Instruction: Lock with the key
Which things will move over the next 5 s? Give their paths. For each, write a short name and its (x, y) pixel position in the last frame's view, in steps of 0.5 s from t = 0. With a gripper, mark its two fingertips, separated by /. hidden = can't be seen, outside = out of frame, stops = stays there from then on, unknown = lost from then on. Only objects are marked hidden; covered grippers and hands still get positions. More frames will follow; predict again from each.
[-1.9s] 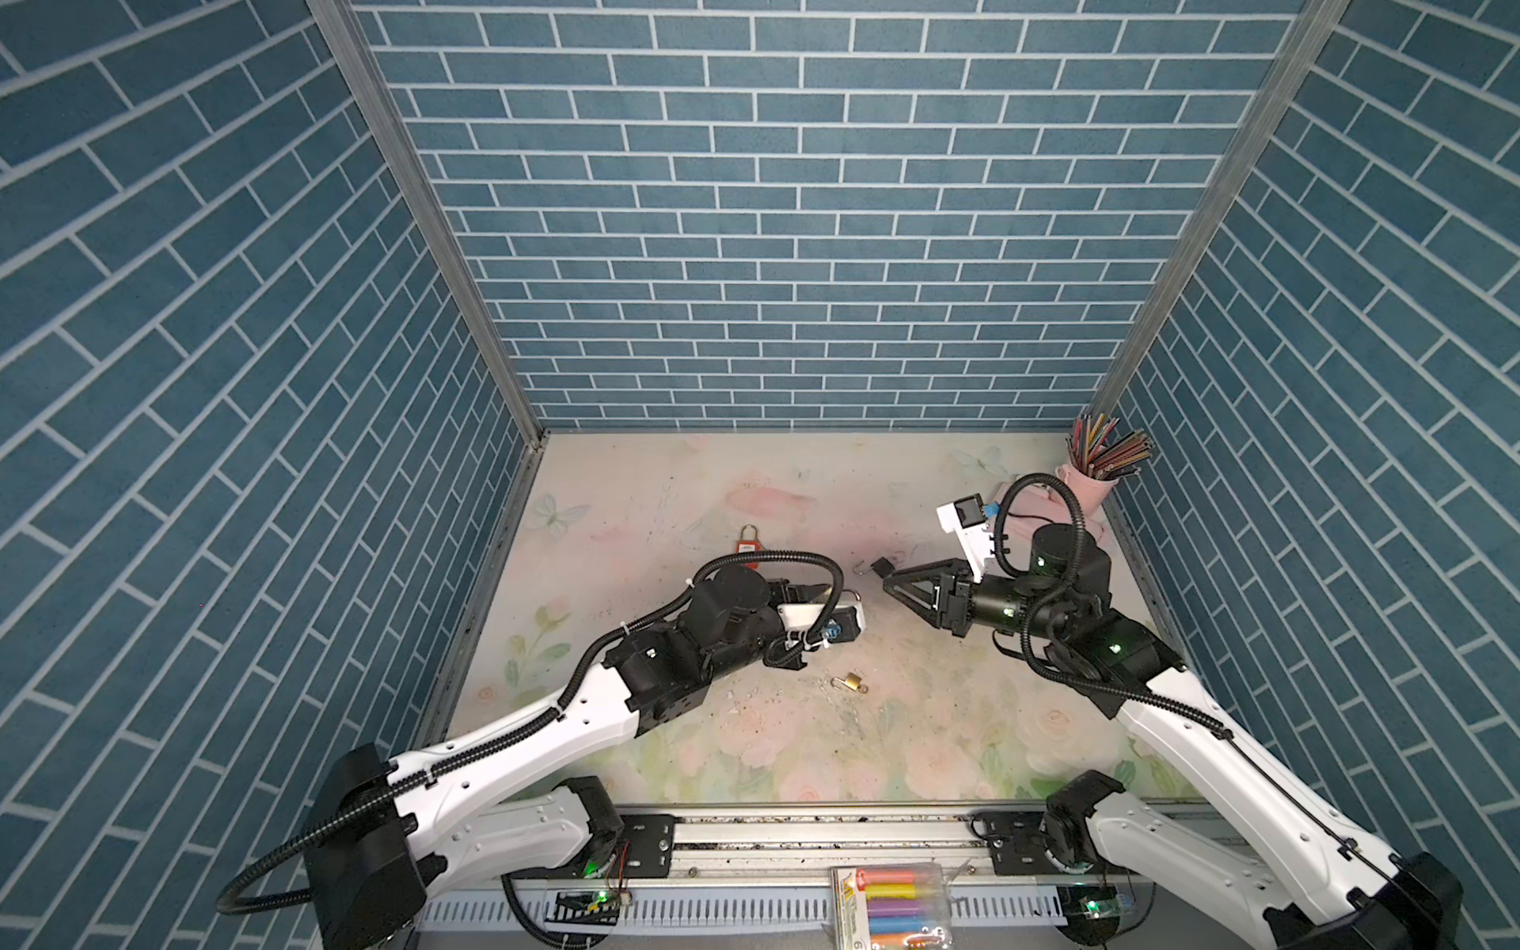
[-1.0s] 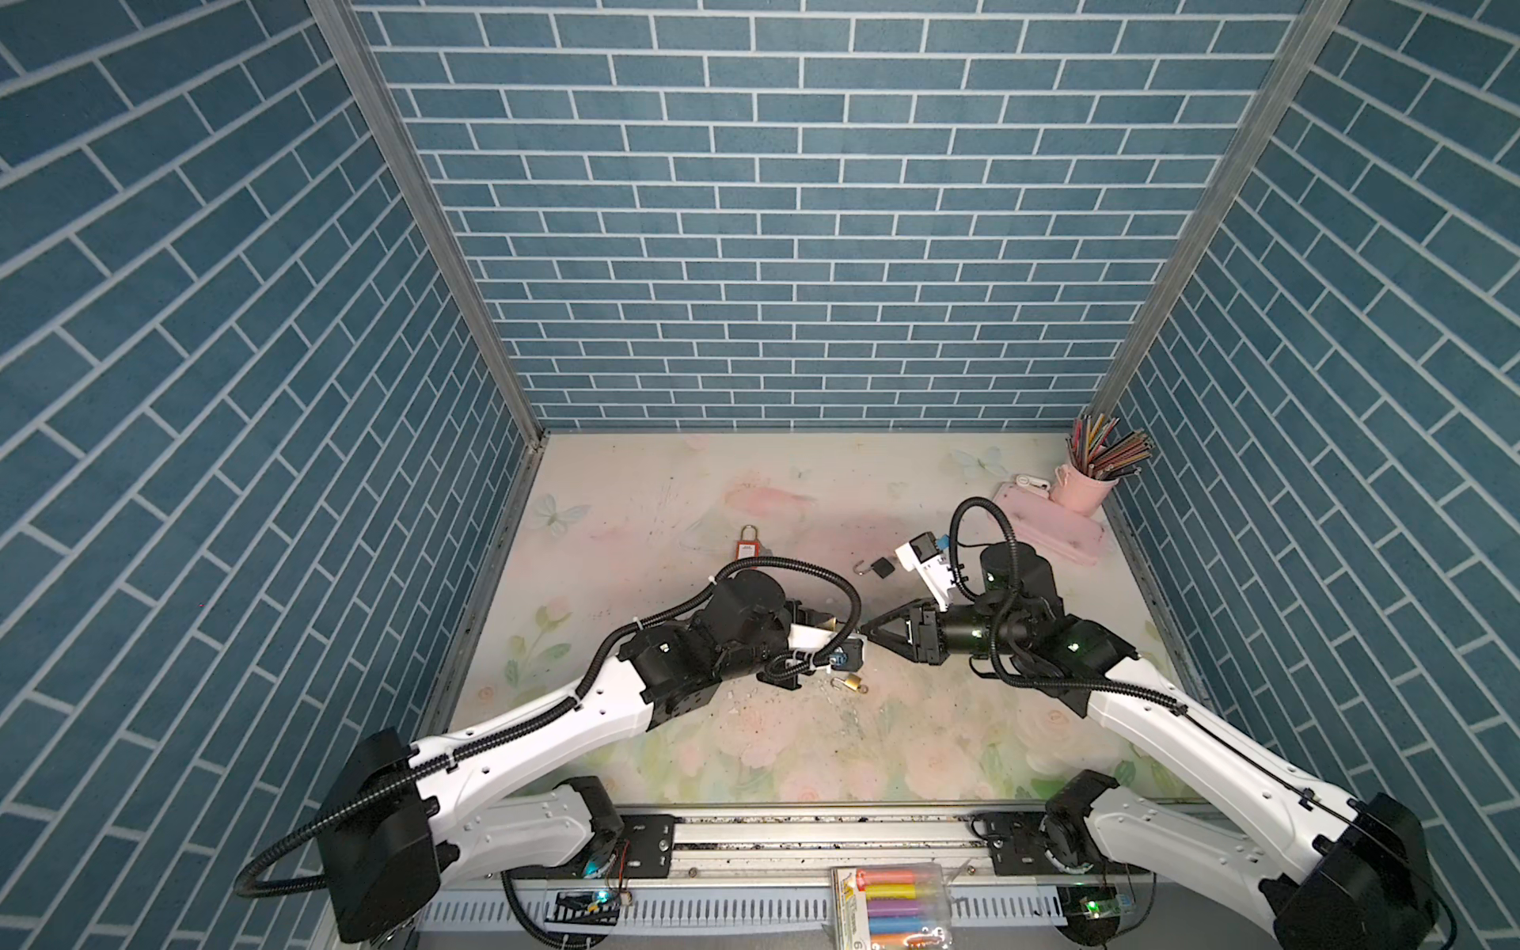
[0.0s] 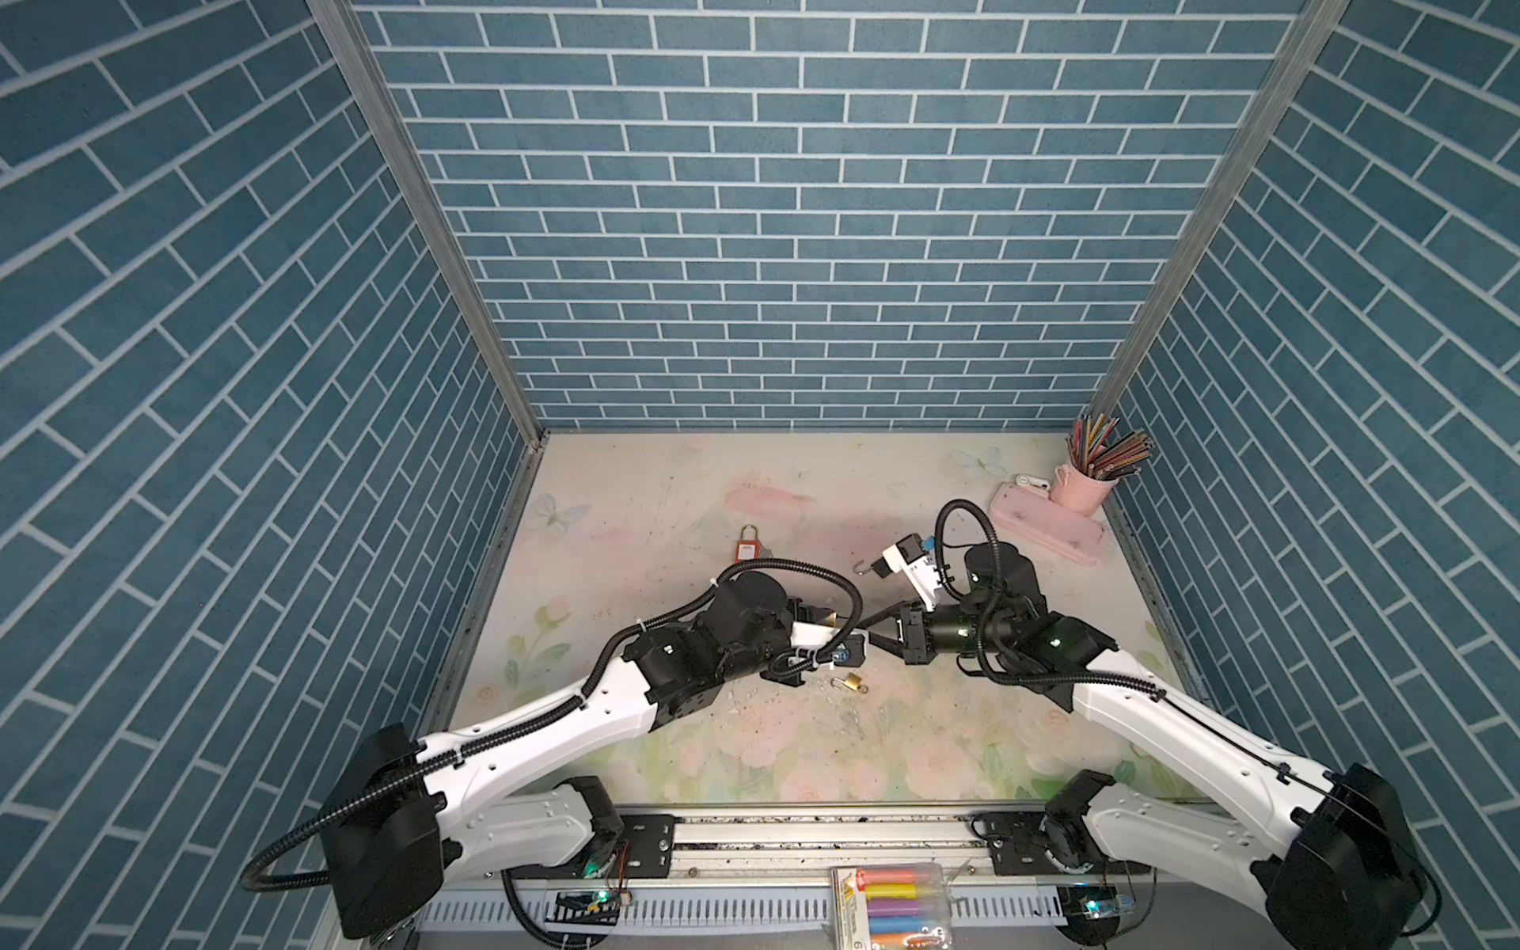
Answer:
large brass padlock: (829, 620) (829, 620) (831, 623) (831, 625) (831, 625) (811, 598) (779, 565) (774, 622) stops
robot's left gripper: (832, 614)/(832, 639) (830, 610)/(830, 635) (828, 617)/(828, 641) (829, 620)/(829, 645) (826, 620)/(827, 644) (831, 592)/(841, 616) (770, 572)/(789, 569) (767, 625)/(776, 608) stops
robot's right gripper: (854, 631)/(855, 631) (849, 628)/(850, 628) (844, 636)/(845, 635) (839, 638)/(840, 638) (836, 637)/(836, 637) (862, 607)/(870, 601) (883, 612)/(895, 600) (822, 632)/(831, 623) (784, 627)/(793, 618) (777, 633)/(782, 629) (779, 630)/(779, 630)

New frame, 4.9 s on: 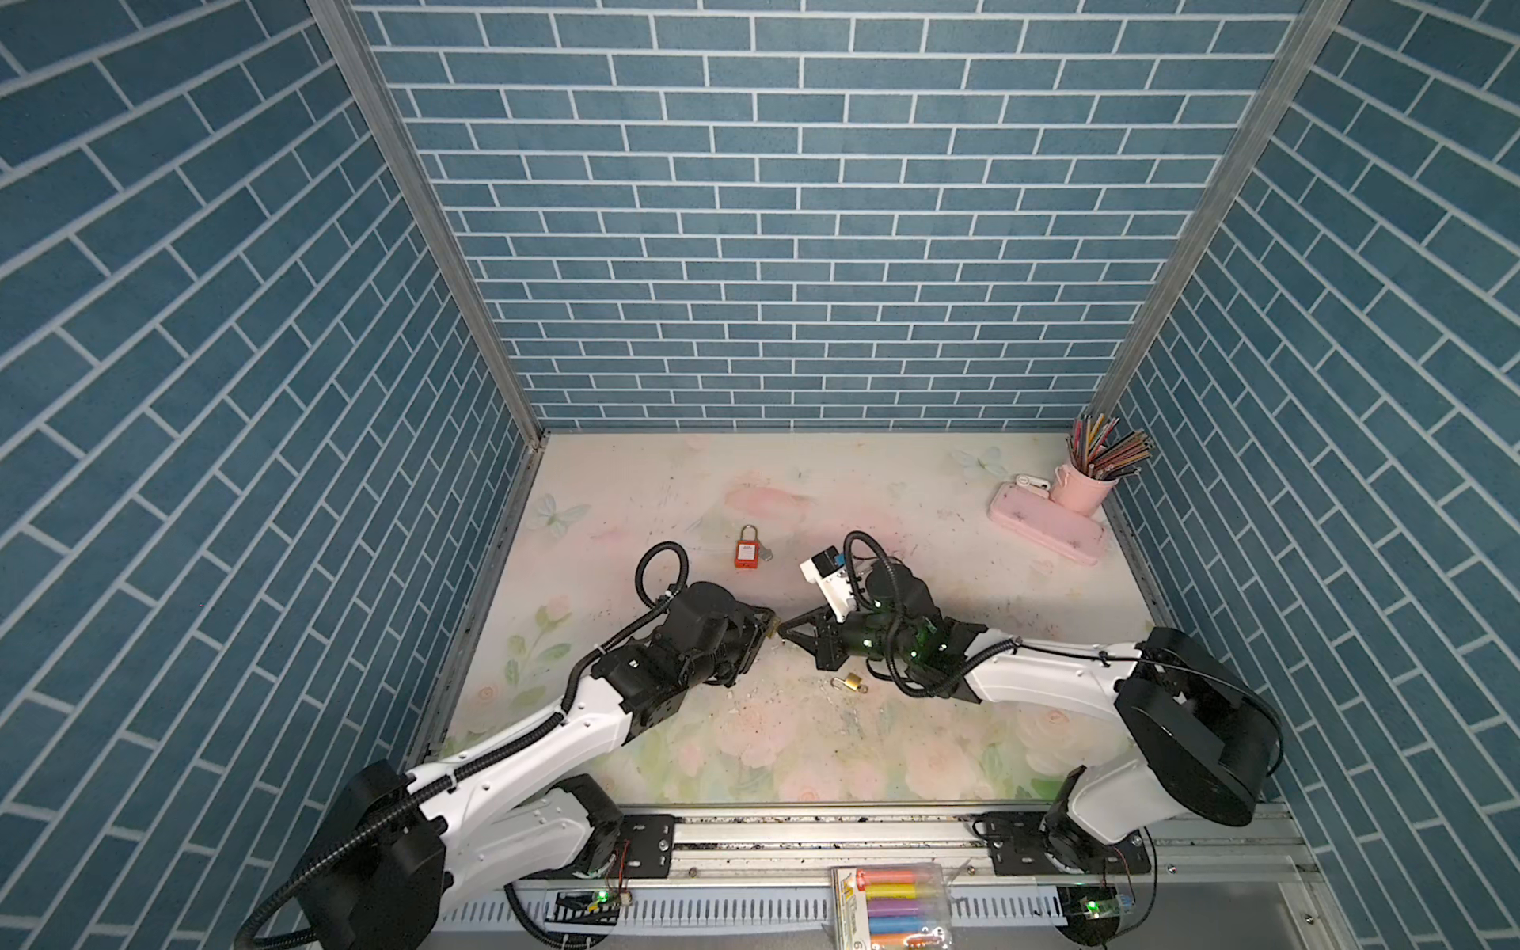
large brass padlock: (767, 625) (762, 620) hidden hidden hidden hidden hidden (791, 691) stops
silver key: (779, 629) (774, 625) (793, 634) (821, 635) (836, 642) (841, 639) (841, 640) (832, 653) (814, 676) (807, 683) (808, 688)
robot's left gripper: (763, 631)/(771, 613) (756, 622)/(763, 604) (700, 594)/(710, 576) (763, 678)/(785, 673) (778, 693)/(800, 692) (784, 692)/(805, 690) (781, 693)/(812, 692) (761, 627)/(807, 624) (667, 599)/(714, 582) stops
robot's right gripper: (779, 631)/(780, 630) (777, 627)/(777, 626) (802, 638)/(802, 638) (828, 641)/(829, 641) (838, 644)/(838, 644) (844, 641)/(844, 641) (845, 643)/(845, 643) (842, 655)/(843, 655) (819, 678)/(820, 678) (811, 685)/(812, 685) (807, 683)/(819, 679)

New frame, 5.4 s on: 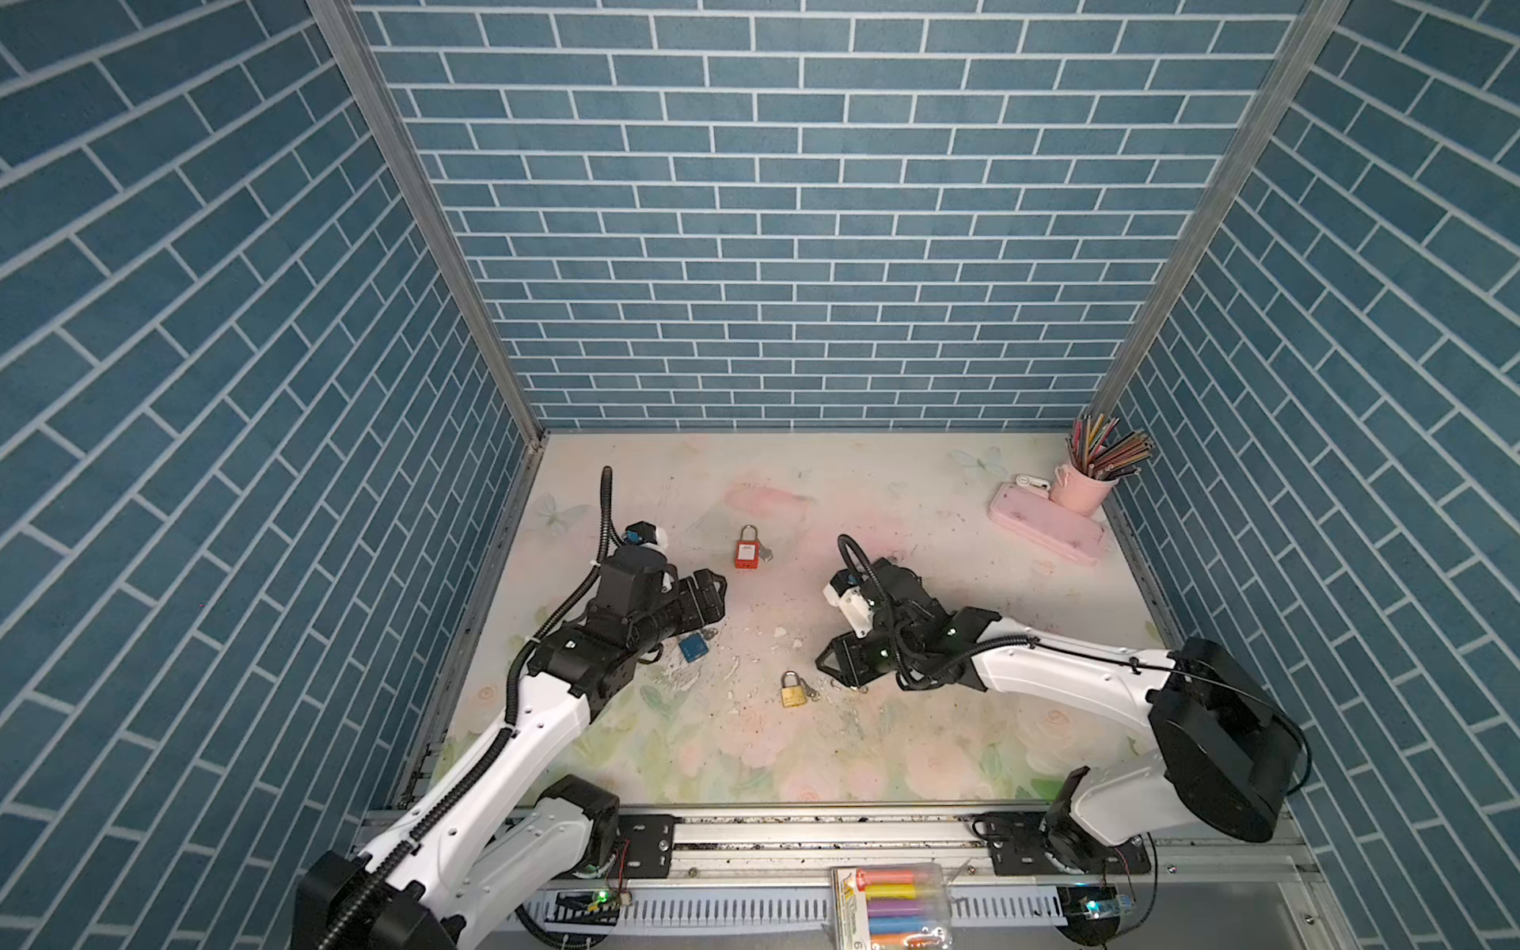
robot's left gripper: (677, 596)/(724, 582) (704, 615)/(752, 605) (704, 617)/(752, 606) (704, 617)/(752, 606) (740, 608)/(789, 601) (814, 679)/(859, 667) (840, 701)/(877, 687) (846, 694)/(876, 684) (842, 686)/(866, 678) (850, 681)/(861, 678) (865, 634)/(878, 635)
robot's right gripper: (817, 665)/(835, 657) (847, 682)/(870, 668) (846, 683)/(860, 673) (847, 677)/(859, 671) (867, 629)/(893, 625) (951, 634)/(978, 640) (954, 639)/(981, 645) (954, 639)/(980, 645) (953, 638)/(980, 644) (953, 637)/(980, 643) (960, 599)/(986, 605)

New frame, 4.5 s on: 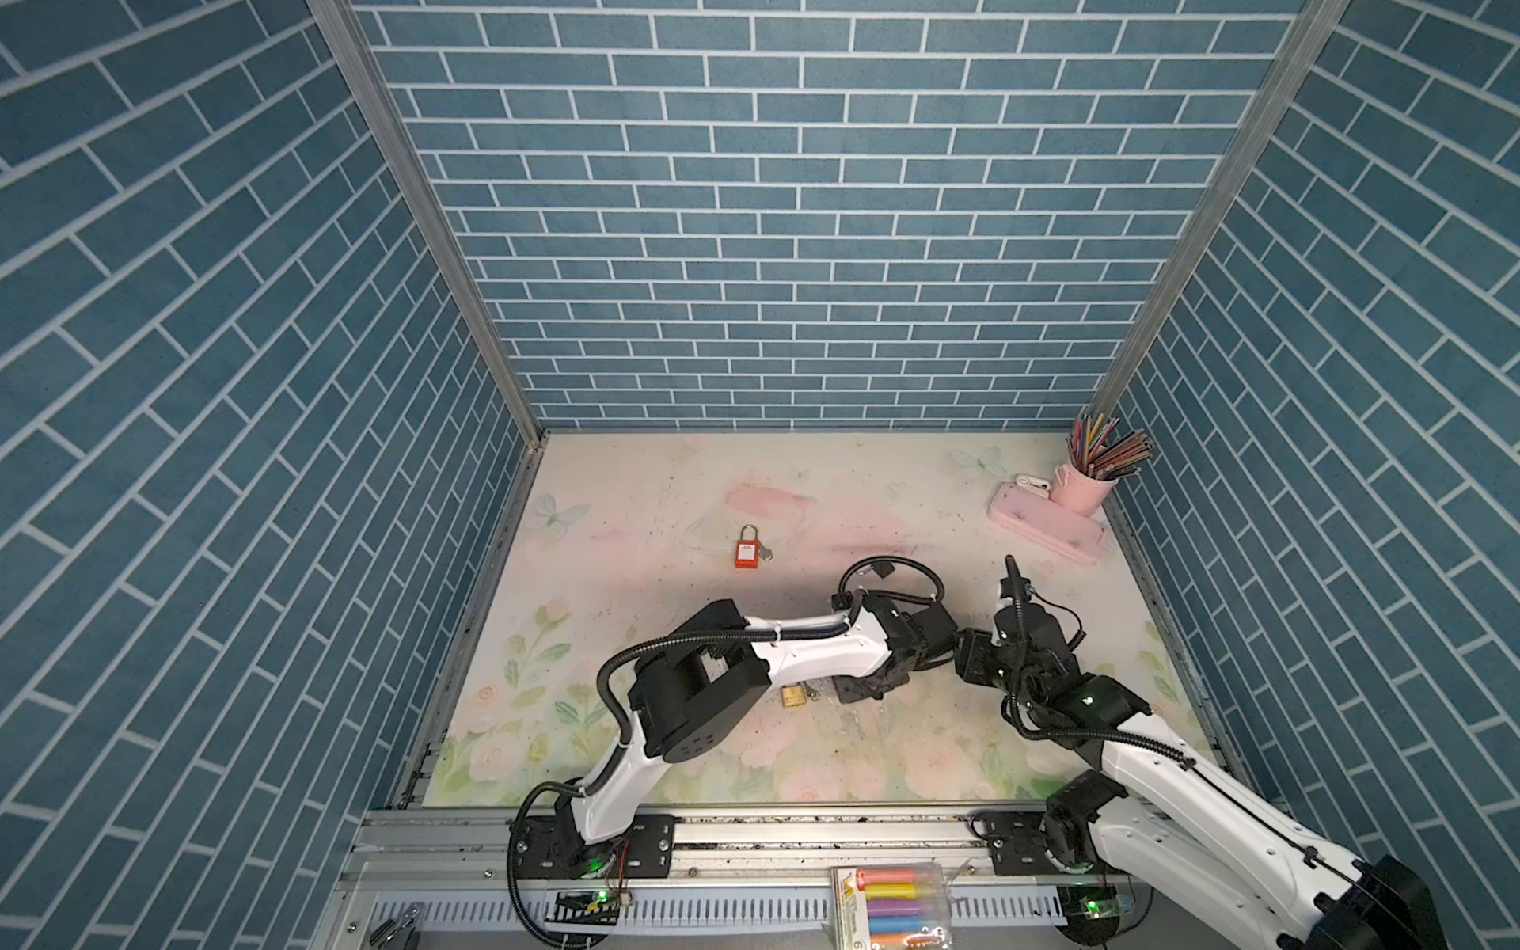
robot's left gripper: (850, 681)/(862, 677) (866, 626)/(879, 628) (853, 606)/(860, 619) (858, 623)/(860, 639) (864, 616)/(866, 631) (866, 616)/(868, 632) (868, 620)/(869, 636) (869, 620)/(870, 636) (869, 619)/(871, 635) (867, 613)/(869, 629) (864, 606)/(867, 621)
robot's right gripper: (953, 637)/(980, 642) (961, 592)/(988, 599) (930, 566)/(951, 563) (876, 599)/(892, 592) (879, 609)/(889, 604) (897, 609)/(906, 605) (885, 617)/(893, 610) (880, 623)/(888, 616) (881, 624)/(886, 620) (880, 618)/(881, 617) (873, 610)/(874, 610)

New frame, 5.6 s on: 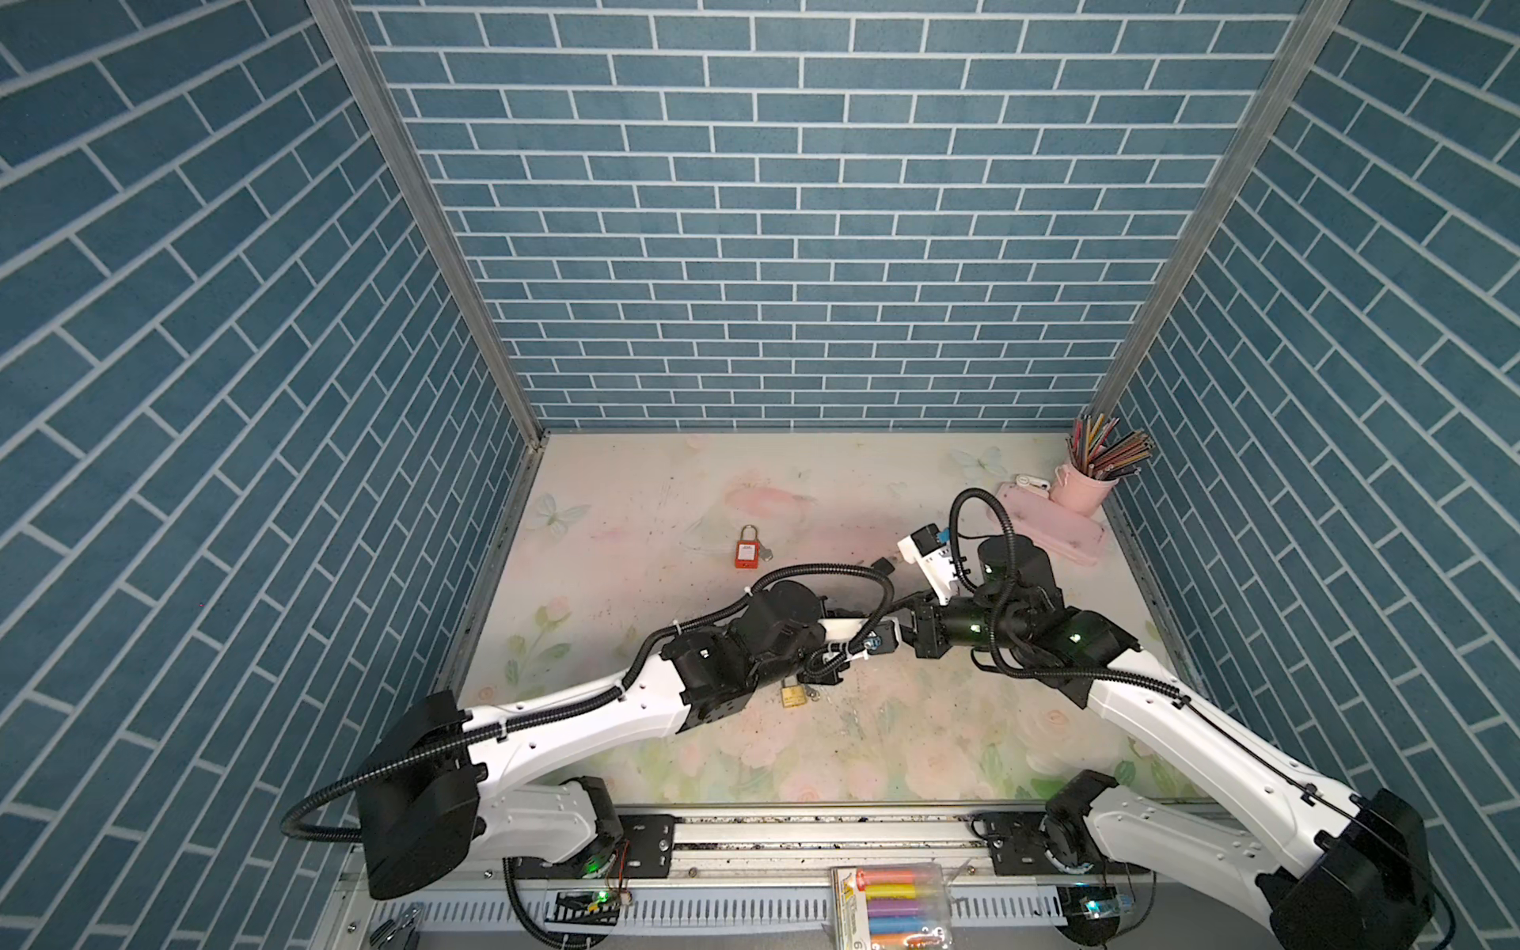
tiny silver key: hidden hidden hidden hidden hidden (831, 596) (829, 596) (827, 596) (823, 596) (852, 608) (907, 627)
robot's left gripper: (864, 617)/(867, 631) (862, 615)/(865, 629) (870, 588)/(877, 601) (837, 560)/(849, 562) (822, 584)/(828, 576) (821, 592)/(827, 583) (819, 591)/(825, 582) (819, 591)/(825, 582) (815, 587)/(821, 578) (762, 552)/(769, 544) (837, 616)/(849, 614)
robot's right gripper: (870, 620)/(870, 619) (865, 619)/(865, 618) (881, 592)/(894, 585) (906, 604)/(922, 590) (869, 621)/(884, 610) (841, 605)/(854, 597) (826, 600)/(837, 593) (823, 599)/(827, 597) (822, 599)/(823, 599) (854, 617)/(854, 616) (919, 633)/(920, 633)

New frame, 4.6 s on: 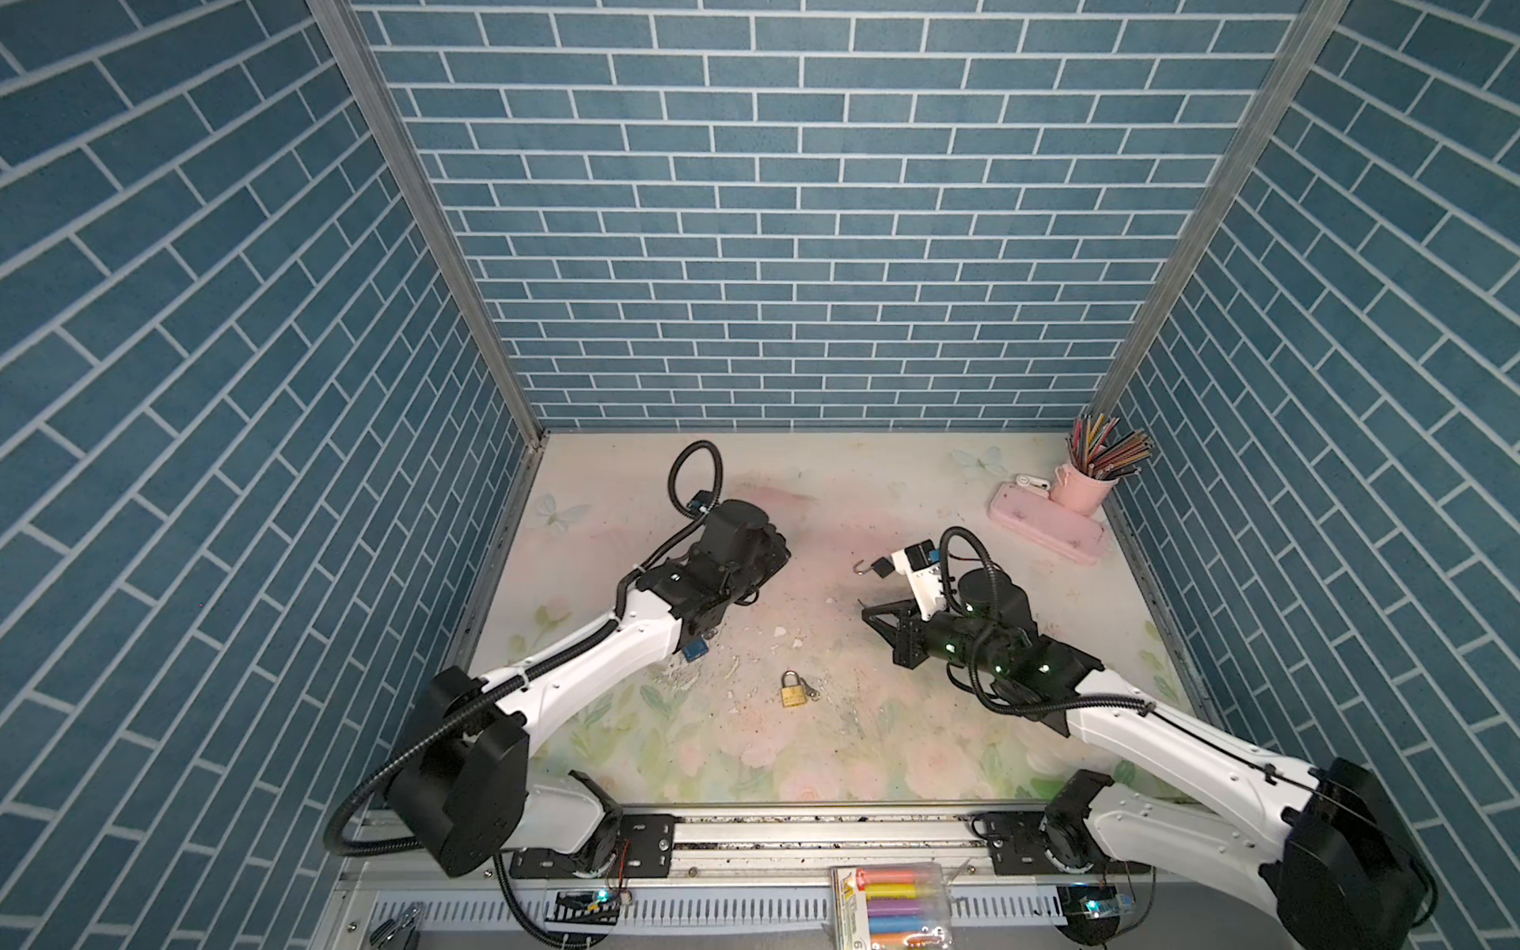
tiny silver key: (860, 610) (919, 632) (920, 636) (926, 634) (926, 634) (922, 629) (916, 621) (900, 612) (892, 611) stops
robot's left gripper: (773, 548)/(782, 540) (840, 620)/(852, 619) (854, 622)/(866, 621) (862, 616)/(874, 615) (868, 607)/(880, 607) (862, 606)/(887, 607) (818, 524)/(858, 525) (728, 531)/(774, 531) stops
robot's right gripper: (864, 614)/(864, 614) (924, 638)/(924, 638) (926, 641)/(926, 641) (930, 640)/(931, 640) (930, 640)/(930, 640) (932, 639)/(933, 639) (924, 629)/(924, 629) (903, 614)/(904, 614) (896, 611)/(896, 611) (886, 608)/(888, 608) (879, 605)/(887, 606)

